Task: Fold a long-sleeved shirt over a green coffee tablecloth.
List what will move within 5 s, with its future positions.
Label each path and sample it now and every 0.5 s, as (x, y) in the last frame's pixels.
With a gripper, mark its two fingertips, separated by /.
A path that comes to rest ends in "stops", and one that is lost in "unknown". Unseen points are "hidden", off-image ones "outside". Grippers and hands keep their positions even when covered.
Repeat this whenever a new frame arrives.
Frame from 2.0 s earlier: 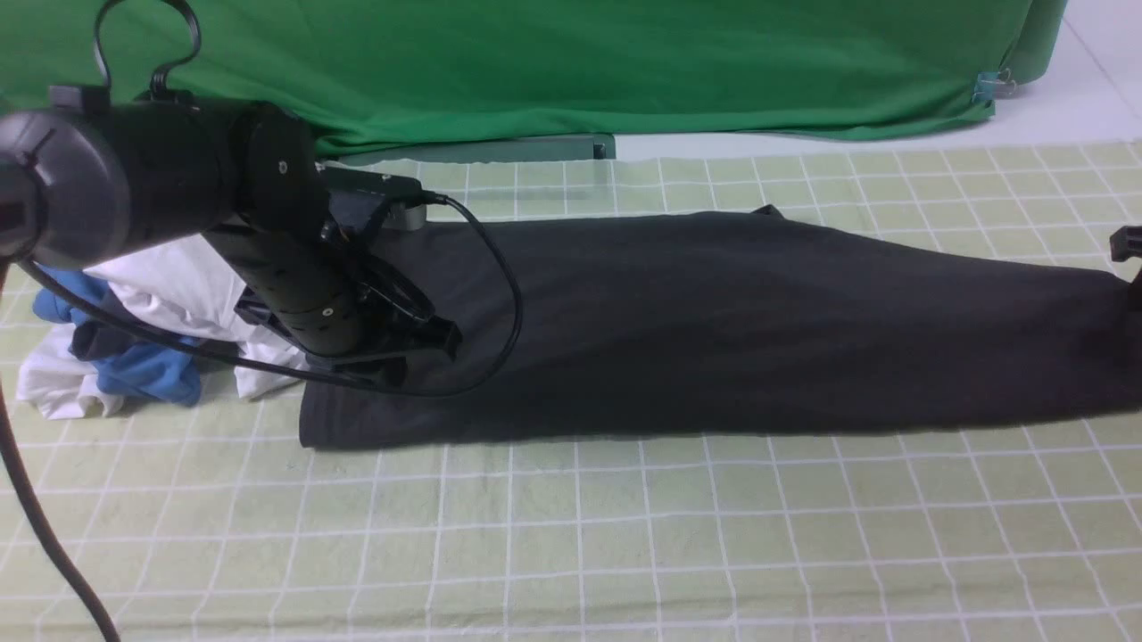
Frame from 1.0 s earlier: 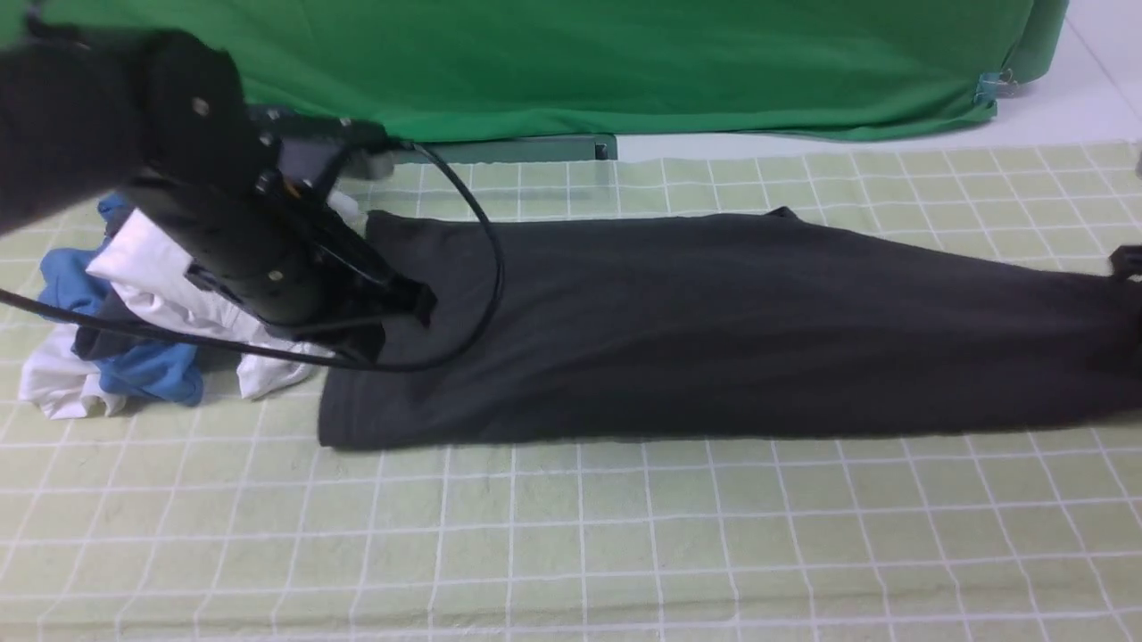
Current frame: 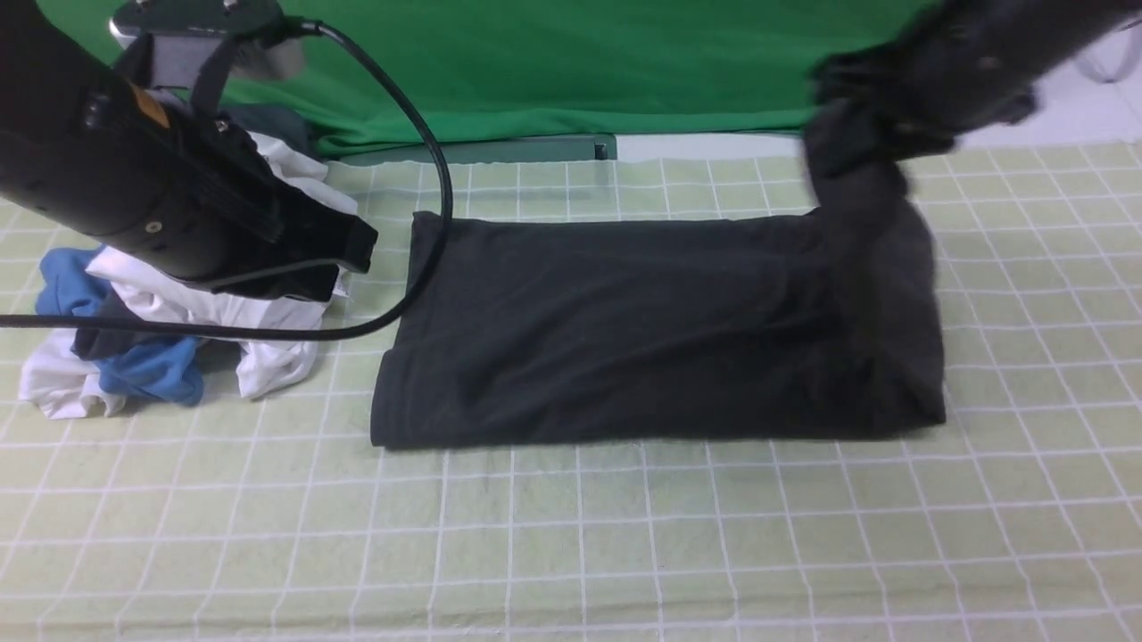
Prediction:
dark grey long-sleeved shirt: (674, 326) (600, 333) (577, 333) (573, 331) stops
robot's left gripper: (319, 280)/(321, 281) (250, 239)/(252, 240) (208, 227)/(210, 228) (207, 233)/(209, 234) (378, 287)/(380, 288) (327, 312)/(376, 315) (368, 323)/(381, 324) (359, 288)/(362, 288) (351, 264)/(353, 265) stops
robot's right gripper: (829, 159)/(837, 160) (490, 254)/(498, 255) (362, 288)/(393, 293) (486, 222)/(531, 221) (841, 167)/(842, 167) (854, 265)/(855, 264) (833, 247)/(834, 246) (765, 138)/(767, 138) (620, 218)/(646, 193) (557, 277)/(578, 235) (561, 271)/(563, 265)

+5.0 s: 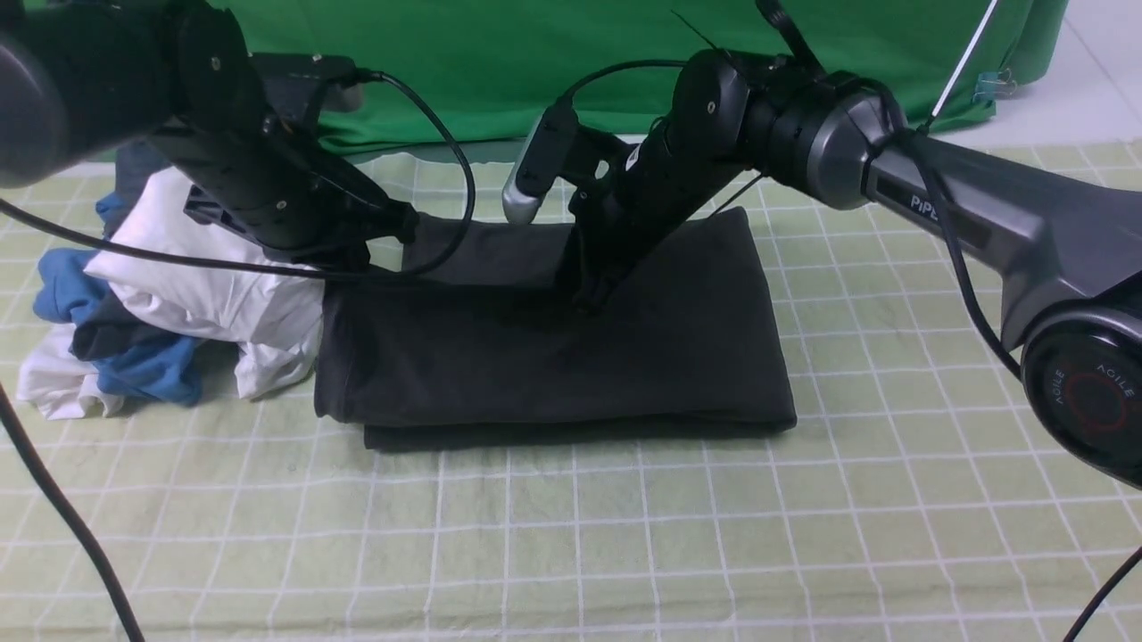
robot's left gripper: (353, 265)/(356, 265) (348, 256)/(351, 256) (336, 240)/(339, 240) (338, 238)/(342, 239) (339, 239)/(342, 239) (325, 245)/(328, 246) (307, 234)/(330, 239) (302, 246)/(321, 250) (377, 348)/(377, 348) (382, 366)/(382, 367) (387, 361)/(388, 361)
robot's right gripper: (561, 271)/(563, 265) (547, 232)/(548, 229) (542, 282)/(550, 248) (542, 300)/(554, 245) (548, 280)/(549, 277) (540, 236)/(541, 234) (586, 275)/(599, 238) (716, 164)/(716, 164) (771, 357)/(791, 343) (709, 391)/(740, 352) (770, 400)/(772, 397)

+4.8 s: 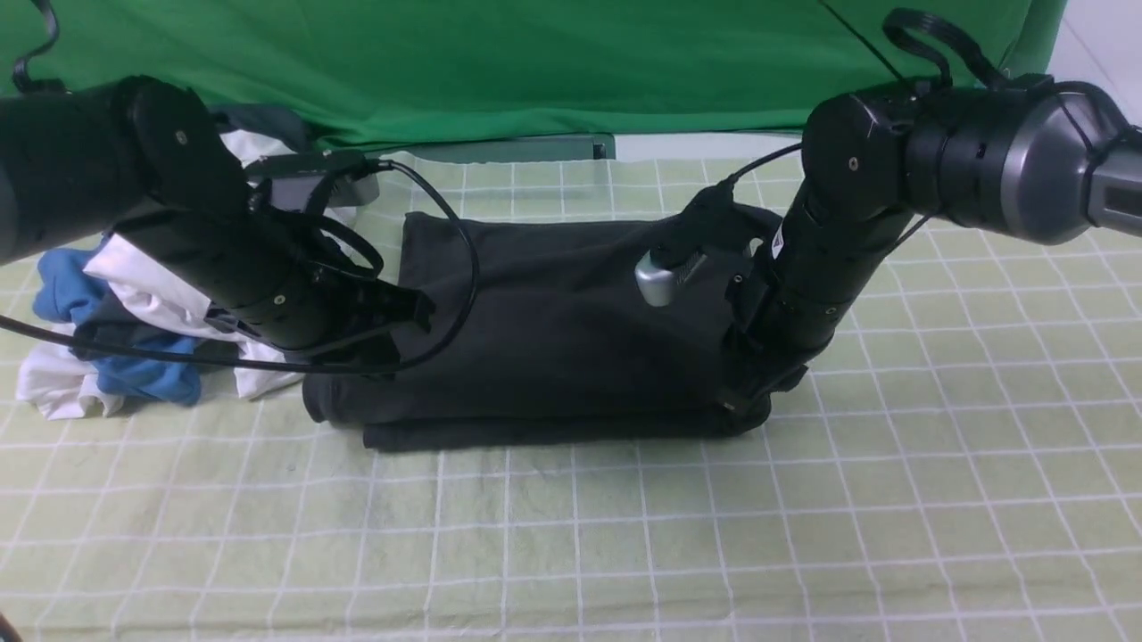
dark grey long-sleeved shirt: (559, 333) (598, 342) stops
robot's left gripper: (389, 367)/(389, 367) (376, 322)/(377, 322) (369, 320)/(370, 320) (358, 341)/(359, 341) (308, 319)/(309, 319) (45, 193)/(48, 194) (47, 445)/(49, 446) (83, 449)/(86, 449) (80, 447)/(82, 448) (2, 460)/(5, 460) (59, 537)/(62, 538)
robot's right gripper: (733, 392)/(743, 378) (796, 424)/(798, 420) (861, 393)/(876, 377) (747, 398)/(748, 398) (843, 349)/(844, 349) outside outside outside outside outside outside

